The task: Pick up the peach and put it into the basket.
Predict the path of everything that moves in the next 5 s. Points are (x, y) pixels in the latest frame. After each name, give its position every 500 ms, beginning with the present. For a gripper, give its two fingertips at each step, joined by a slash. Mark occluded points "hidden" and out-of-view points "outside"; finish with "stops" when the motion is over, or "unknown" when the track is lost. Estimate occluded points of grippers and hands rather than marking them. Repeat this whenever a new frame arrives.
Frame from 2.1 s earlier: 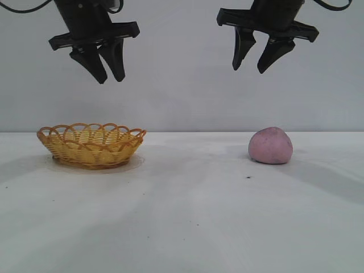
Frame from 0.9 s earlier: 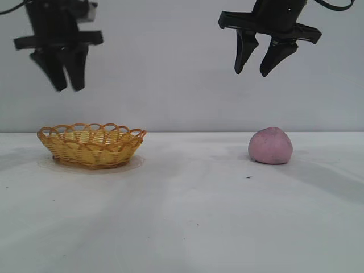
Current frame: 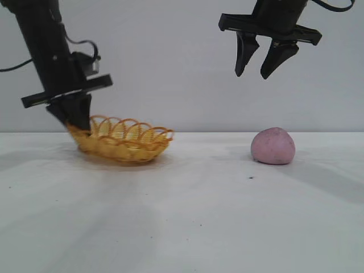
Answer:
yellow wicker basket: (121, 140) (170, 104) (155, 154) (153, 169) (152, 173) stops
left gripper: (81, 135)/(89, 134) (119, 119)/(125, 109) (90, 168)/(101, 156) (81, 187)/(105, 166) (71, 196)/(114, 166) outside outside outside outside outside outside
right gripper: (238, 76)/(264, 79) (242, 79)/(268, 81) (241, 78)/(267, 81) (241, 78)/(267, 81) (241, 80)/(267, 82) (241, 82)/(267, 84) (240, 87)/(267, 89) (240, 95)/(267, 97) (241, 97)/(268, 98) (245, 117)/(271, 118) (251, 133)/(272, 131)

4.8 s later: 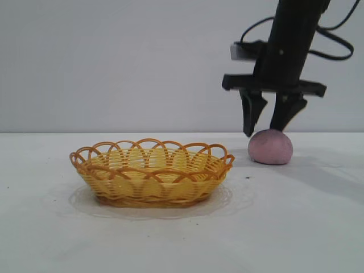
pink peach: (270, 146) (267, 133) (172, 86) (156, 120) (141, 154) (136, 162) stops
right gripper: (249, 136)/(274, 137) (256, 129)/(271, 121) (159, 77)/(181, 64) (154, 76)/(184, 72) (149, 75)/(186, 80) (260, 92)/(280, 96) outside outside outside outside outside

